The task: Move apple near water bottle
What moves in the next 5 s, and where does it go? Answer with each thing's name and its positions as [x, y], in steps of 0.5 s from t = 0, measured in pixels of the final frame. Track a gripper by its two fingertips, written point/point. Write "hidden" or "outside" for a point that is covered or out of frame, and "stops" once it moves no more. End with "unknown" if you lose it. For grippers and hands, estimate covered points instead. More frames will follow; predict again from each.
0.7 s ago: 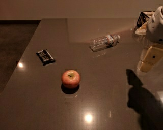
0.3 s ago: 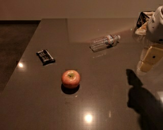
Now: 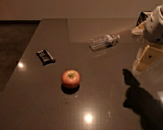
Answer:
red apple: [71, 79] [71, 79] [71, 79] [71, 79] [71, 79] [71, 79] [71, 78] [77, 72] [87, 65] [97, 57] [104, 52]
robot gripper: [136, 73]/[132, 32] [115, 77]/[112, 35] [99, 84]/[95, 42] [85, 92]/[80, 51] [78, 94]/[73, 57] [74, 94]/[71, 62] [73, 88]/[71, 68] [78, 82]/[78, 63] [86, 73]/[88, 56] [95, 65]/[99, 51] [101, 59]/[105, 47]

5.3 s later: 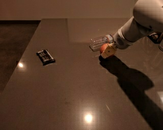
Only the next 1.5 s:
robot gripper: [103, 57]/[107, 46] [103, 56]/[107, 46] [102, 56]/[106, 45] [100, 59]/[107, 42]

